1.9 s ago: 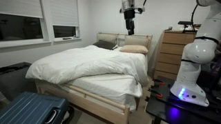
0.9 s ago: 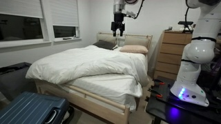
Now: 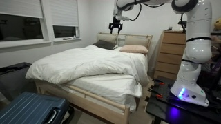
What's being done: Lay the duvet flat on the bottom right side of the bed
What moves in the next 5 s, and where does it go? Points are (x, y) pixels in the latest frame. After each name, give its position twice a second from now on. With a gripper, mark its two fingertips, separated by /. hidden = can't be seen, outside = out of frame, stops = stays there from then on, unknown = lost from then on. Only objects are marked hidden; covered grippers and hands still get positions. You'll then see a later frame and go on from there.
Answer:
gripper: (118, 33)/(111, 33) (121, 33)/(114, 33) (127, 30)/(120, 30) (131, 28)/(125, 28) (131, 29)/(124, 29) (137, 31)/(131, 31) (141, 35)/(135, 35) (140, 40)/(135, 39) (141, 44)/(136, 43) (141, 49)/(136, 49) (141, 55)/(136, 54)

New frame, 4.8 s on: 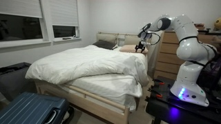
gripper: (141, 53)/(136, 52) (140, 56)/(135, 55) (140, 57)/(136, 55) (140, 57)/(137, 55) (140, 57)/(136, 56) (137, 60)/(134, 60) (134, 61)/(132, 62) (134, 61)/(134, 61) (133, 61)/(133, 61) (132, 62)/(132, 62) (133, 63)/(133, 63)

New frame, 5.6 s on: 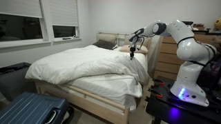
gripper: (131, 60)/(131, 60) (129, 58)/(129, 58) (128, 57)/(128, 57) (130, 58)/(130, 58) (130, 58)/(130, 58) (127, 59)/(127, 59) (122, 62)/(122, 63) (122, 68)/(122, 68) (122, 70)/(123, 70) (125, 72)/(126, 72) (132, 71)/(132, 71)

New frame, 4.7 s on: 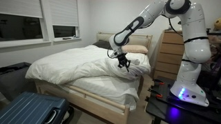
gripper: (127, 72)/(128, 72) (133, 70)/(134, 70) (134, 70)/(134, 70) (134, 70)/(134, 70) (133, 71)/(135, 70) (128, 71)/(134, 67) (121, 67)/(129, 64) (123, 64)/(130, 63) (124, 61)/(131, 61) (126, 60)/(131, 61) (129, 61)/(133, 63)

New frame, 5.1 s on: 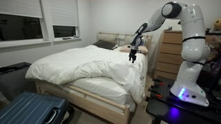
gripper: (130, 61)/(133, 63) (130, 62)/(131, 65) (129, 65)/(128, 67) (129, 68)/(128, 69) (128, 69)/(128, 69) (125, 66)/(125, 66) (123, 59)/(123, 59) (121, 58)/(121, 58) (118, 62)/(119, 62) (118, 68)/(119, 68) (120, 77)/(121, 77)

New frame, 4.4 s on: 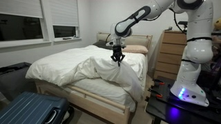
white duvet: (90, 68) (90, 69) (91, 70) (91, 71) (92, 72) (93, 74) (93, 75) (93, 76) stops
gripper: (118, 66)/(119, 66) (120, 76)/(120, 75) (121, 81)/(121, 81) (122, 90)/(122, 90) (124, 103)/(125, 102) (127, 110)/(127, 109) (128, 113)/(128, 113) (117, 118)/(118, 118) (112, 121)/(112, 121) (109, 120)/(109, 120) (104, 119)/(109, 119)

